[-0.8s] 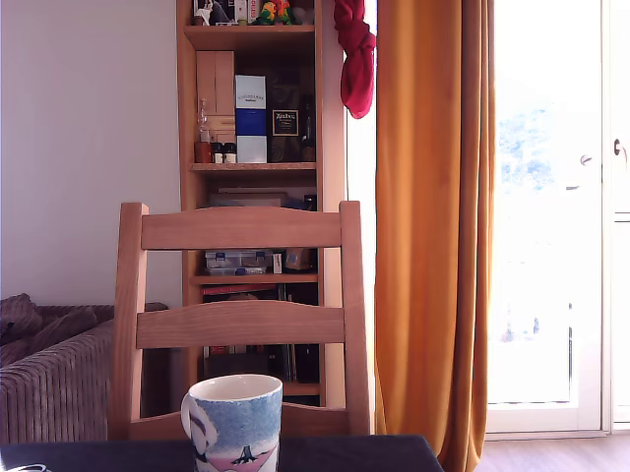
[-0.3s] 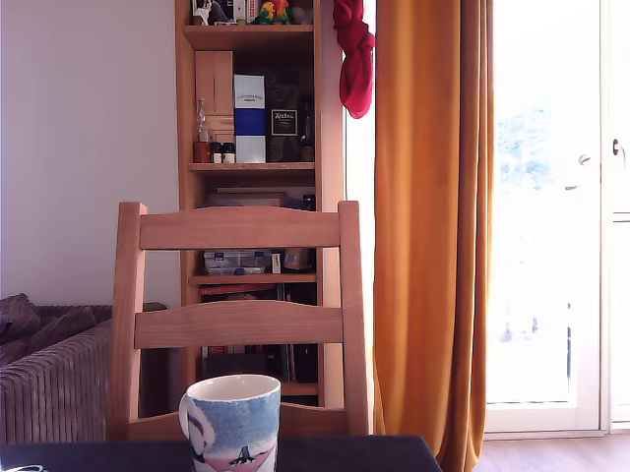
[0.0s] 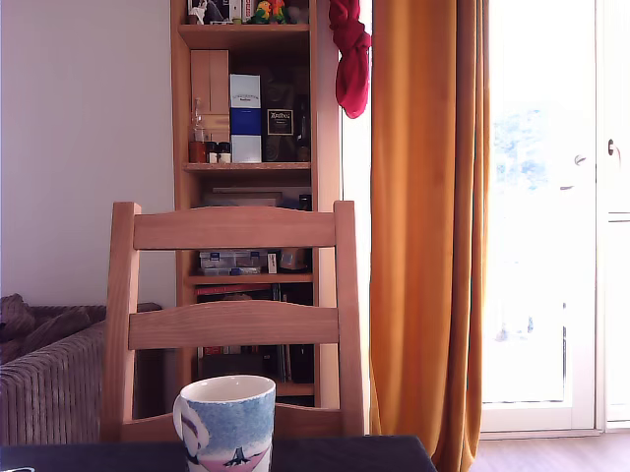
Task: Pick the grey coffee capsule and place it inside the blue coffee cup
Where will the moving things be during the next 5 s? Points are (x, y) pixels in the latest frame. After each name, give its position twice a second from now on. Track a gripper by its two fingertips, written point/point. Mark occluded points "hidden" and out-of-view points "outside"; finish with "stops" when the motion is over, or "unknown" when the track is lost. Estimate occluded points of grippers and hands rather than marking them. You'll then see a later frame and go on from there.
grey coffee capsule: hidden hidden hidden hidden hidden hidden hidden (139, 391) (180, 330) (194, 341) hidden
gripper: outside outside outside/(18, 335) outside/(53, 418) outside outside outside (142, 416)/(170, 400) (188, 348)/(213, 333) (211, 353)/(238, 341) (202, 365)/(245, 346)

